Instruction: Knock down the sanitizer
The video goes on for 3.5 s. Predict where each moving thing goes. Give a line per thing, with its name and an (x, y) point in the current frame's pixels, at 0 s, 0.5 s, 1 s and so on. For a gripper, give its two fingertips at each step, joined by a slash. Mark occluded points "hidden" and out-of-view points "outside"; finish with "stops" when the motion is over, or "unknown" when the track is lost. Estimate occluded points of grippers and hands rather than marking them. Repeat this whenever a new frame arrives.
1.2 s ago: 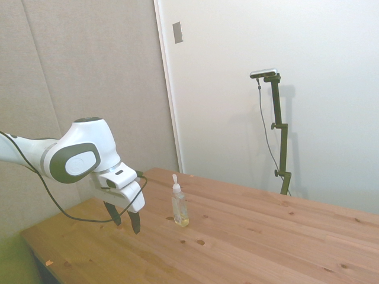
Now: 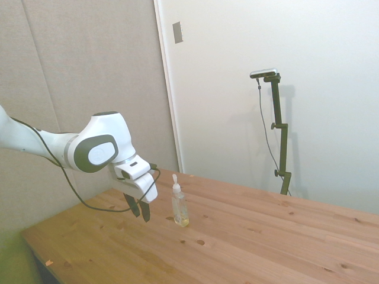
clear sanitizer bottle: (180, 206) (180, 206) (182, 205) (191, 203) (201, 206) stops
gripper: (148, 218)/(137, 213) (157, 213)/(152, 210) (168, 211)/(168, 211) (184, 199)/(184, 199) (192, 194)/(192, 194) (177, 199)/(177, 199) (168, 205)/(164, 203) (162, 209)/(151, 203)

